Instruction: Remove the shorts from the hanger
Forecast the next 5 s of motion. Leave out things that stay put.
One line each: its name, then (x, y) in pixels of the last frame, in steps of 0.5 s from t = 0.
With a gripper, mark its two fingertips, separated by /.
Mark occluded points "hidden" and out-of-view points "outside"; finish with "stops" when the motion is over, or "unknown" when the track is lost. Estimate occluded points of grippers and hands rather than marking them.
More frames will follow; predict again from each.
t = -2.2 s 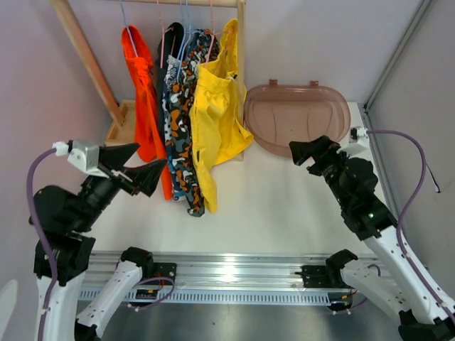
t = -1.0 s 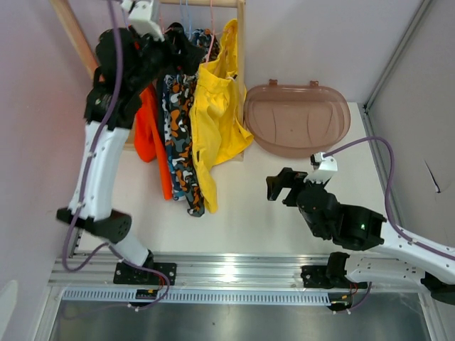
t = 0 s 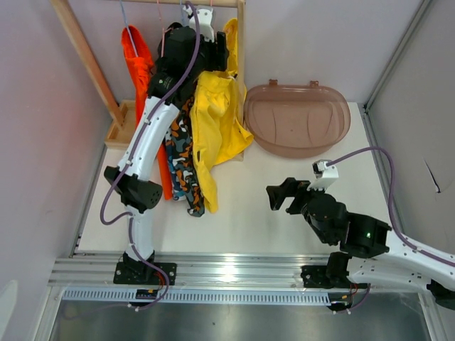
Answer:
yellow shorts: (218, 117) (216, 119) (208, 127) (202, 134) (204, 134) (202, 133) (201, 139) (205, 157) (225, 165) (295, 136) (324, 95)
orange and black camouflage shorts: (191, 122) (187, 123) (176, 129) (165, 135) (170, 135) (172, 135) (174, 135) (179, 134) (184, 134) (187, 134) (188, 134)
blue patterned shorts: (178, 119) (176, 121) hidden hidden (157, 128) (159, 128) (161, 128) (166, 128) (171, 128) stops
dark grey shorts: (168, 96) (168, 97) (163, 104) (158, 110) (159, 110) (159, 110) (160, 110) stops
bright orange shorts: (146, 110) (146, 110) (137, 107) (128, 103) (129, 103) (132, 103) (132, 103) (134, 101) stops
pink hanger: (213, 53) (213, 54) (203, 61) (194, 67) (197, 69) (195, 69) (188, 69) (169, 107) (159, 167) (163, 182) (169, 172)
blue hanger: (189, 53) (189, 54) (185, 61) (181, 67) stops
blue hanger: (183, 51) (183, 52) (179, 59) (176, 66) stops
pink hanger: (164, 46) (164, 47) (161, 54) (158, 60) stops
wooden clothes rack: (167, 82) (168, 82) (173, 87) (178, 91) stops
robot's left gripper: (210, 50)/(228, 53) (215, 52)/(215, 52) (203, 63)/(203, 63) (192, 64)/(192, 64) (197, 69)/(197, 69) (200, 68)/(200, 68) (194, 56)/(194, 56) (171, 109)/(171, 109) (162, 176)/(162, 176) (163, 180)/(163, 180) (171, 168)/(171, 168)
robot's right gripper: (268, 187)/(293, 186) (246, 188)/(275, 186) (179, 179)/(210, 169) (160, 172)/(190, 161) (180, 160)/(180, 160) (172, 189)/(172, 189) (158, 220)/(158, 220) (192, 174)/(192, 174) (244, 127)/(244, 127) outside (347, 3)/(347, 3)

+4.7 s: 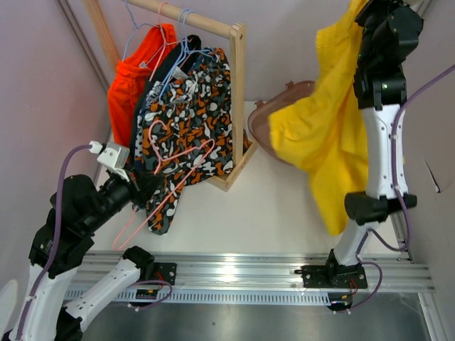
yellow shorts: (328, 121) (320, 76) (315, 110) (316, 119) stops
orange and black camouflage shorts: (188, 134) (188, 134) (188, 134) (189, 134) (189, 134) (189, 134) (189, 134) (189, 134) (191, 134) (197, 128) (188, 124)
pink hanger: (164, 178) (173, 168) (175, 145) (190, 104) (215, 76) (220, 80) stops
blue hanger: (183, 70) (183, 70) (183, 70) (185, 70) (186, 70) (186, 70) (188, 70) (188, 70) (189, 70) (188, 65) (180, 61)
robot's left gripper: (164, 175)/(164, 175) (176, 164)/(176, 164) (176, 142)/(176, 142) (190, 95)/(190, 95) (222, 63)/(222, 63) (210, 80)/(221, 83) (165, 58)/(191, 63) (168, 72)/(188, 75) (179, 82)/(190, 83) (189, 78)/(189, 78) (175, 62)/(175, 62)
robot's right gripper: outside outside (295, 85)/(298, 85) (303, 126)/(327, 134) (299, 150)/(322, 157) (299, 152)/(323, 160) (297, 155)/(321, 163) (299, 159)/(323, 166) (300, 163)/(323, 170) (301, 164)/(324, 171) (283, 153)/(308, 154)

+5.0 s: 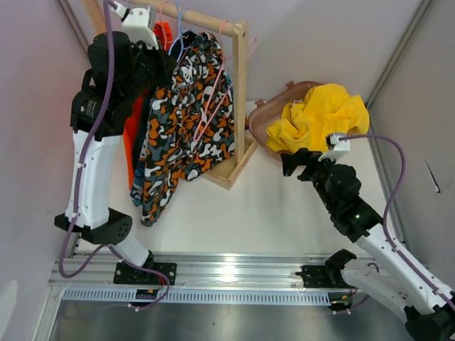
orange and black camouflage shorts: (188, 124) (187, 128) (185, 129) (182, 132) (184, 132) (185, 135) (192, 153) (203, 165) (215, 195) (314, 143) (328, 106)
blue patterned shorts: (172, 126) (172, 126) (172, 126) (172, 126) (172, 126) (172, 127) (178, 129) (182, 132) (178, 135) (183, 134) (186, 134)
blue hanger: (179, 61) (180, 64) (175, 65) (173, 68) (175, 72) (170, 75) (166, 104) (162, 102) (162, 92) (163, 93) (166, 90)
robot's left gripper: (175, 62)/(175, 62) (179, 67)/(179, 67) (172, 70)/(172, 70) (170, 74)/(170, 74) (173, 76)/(173, 76) (171, 72)/(171, 72) (166, 88)/(166, 88) (143, 116)/(143, 116) (152, 99)/(152, 99) (152, 101)/(152, 101) (159, 95)/(159, 95)
robot's right gripper: (283, 153)/(308, 154) (151, 160)/(180, 138) (146, 148)/(156, 142) (137, 158)/(170, 143) (142, 159)/(142, 159) (145, 196)/(145, 196) (155, 195)/(155, 195) (169, 158)/(169, 158) (210, 193)/(210, 193) (353, 4)/(353, 4) (316, 17)/(316, 17)

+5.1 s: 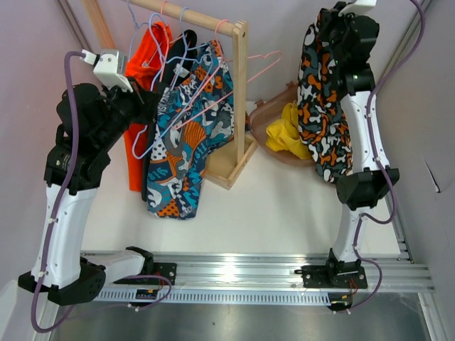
orange and black camouflage shorts: (324, 99) (314, 123) stops
blue patterned shorts: (186, 134) (186, 134) (186, 134) (186, 134) (186, 134) (186, 134) (186, 134) (188, 131) (187, 124) (180, 125) (173, 128)
blue hanger: (166, 89) (179, 83) (194, 72) (207, 78) (214, 78) (207, 78) (210, 78) (209, 78) (213, 78) stops
blue hanger: (181, 68) (183, 68) (183, 68) (183, 68) (183, 68) (183, 68) (184, 68) (184, 66) (177, 59) (169, 62) (158, 70)
robot's left gripper: (159, 94)/(159, 94) (175, 92)/(175, 92) (189, 71)/(189, 71) (198, 79)/(200, 79) (148, 70)/(179, 71) (154, 58)/(183, 60) (176, 64)/(194, 67) (188, 69)/(188, 69) (179, 58)/(179, 58) (172, 63)/(172, 63) (161, 73)/(161, 73)
robot's right gripper: (322, 13)/(322, 13) (289, 114)/(310, 119) (291, 124)/(313, 128) (294, 138)/(315, 142) (295, 142)/(316, 146) (296, 149)/(317, 153) (296, 152)/(318, 155) (296, 154)/(318, 157) (251, 145)/(274, 135) (134, 174)/(160, 151) (130, 166)/(155, 152)

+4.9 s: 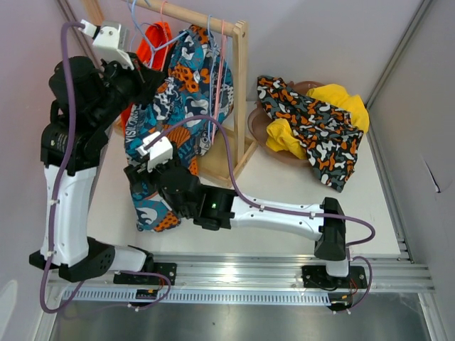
blue patterned shorts: (173, 128) (179, 125) (185, 140) (188, 153) (195, 165) (203, 184) (267, 141) (297, 123) (299, 130) stops
dark grey shorts: (168, 112) (168, 112) (170, 112) (172, 113) (173, 114) (173, 114) (176, 115) (177, 115) (175, 115) (178, 116) (180, 117)
pink hanger: (221, 81) (221, 81) (221, 81) (224, 81) (221, 81) (223, 81) (215, 77) (218, 72) (216, 73) (215, 77) (218, 78)
blue hanger: (215, 78) (215, 78) (215, 78) (216, 78) (213, 78) (215, 78) (205, 75) (209, 72) (209, 73) (208, 76) (214, 77)
blue hanger: (158, 70) (160, 71) (156, 88) (155, 120) (149, 121) (153, 108) (157, 99) (162, 92) (174, 74) (192, 67) (198, 72)
robot's left gripper: (162, 73)/(162, 73) (162, 73)/(162, 73) (164, 79)/(164, 79) (167, 125)/(167, 125) (150, 134)/(150, 134) (156, 102)/(156, 102) (155, 99)/(155, 99) (163, 91)/(163, 91) (178, 73)/(178, 73) (202, 63)/(202, 63) (176, 66)/(205, 71)
robot's right gripper: (129, 167)/(155, 152) (144, 181)/(144, 181) (150, 219)/(150, 219) (164, 178)/(164, 178) (185, 150)/(185, 150) (184, 217)/(184, 217) (328, 30)/(328, 30) (312, 40)/(312, 40) (323, 95)/(345, 104) (316, 120)/(340, 132) (315, 137)/(340, 148)

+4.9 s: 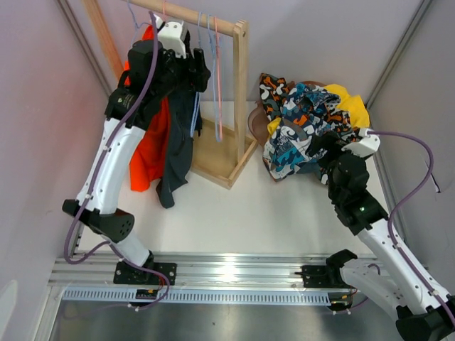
dark grey shorts: (180, 117) (180, 117) (180, 117) (178, 115) (172, 112) (167, 114) (165, 119) (171, 114) (171, 113) (169, 134) (175, 140)
pink hanger: (171, 60) (171, 60) (171, 60) (173, 59) (167, 53) (160, 54) (161, 61) (159, 61) (150, 65) (145, 73) (144, 77)
robot's left gripper: (183, 68)/(208, 73) (143, 55)/(174, 55) (161, 63)/(181, 62) (174, 60)/(174, 60) (167, 50)/(167, 50) (159, 56)/(159, 56) (160, 65)/(160, 65) (158, 62)/(158, 62) (153, 66)/(153, 66) (143, 68)/(143, 68) (141, 67)/(141, 67)
robot's right gripper: (315, 136)/(340, 147) (314, 146)/(339, 157) (318, 151)/(344, 161) (320, 152)/(345, 163) (297, 147)/(322, 150) (172, 145)/(200, 129) (131, 138)/(161, 124) (151, 163)/(151, 163) (152, 191)/(152, 191) (147, 204)/(147, 204) (160, 208)/(160, 208)

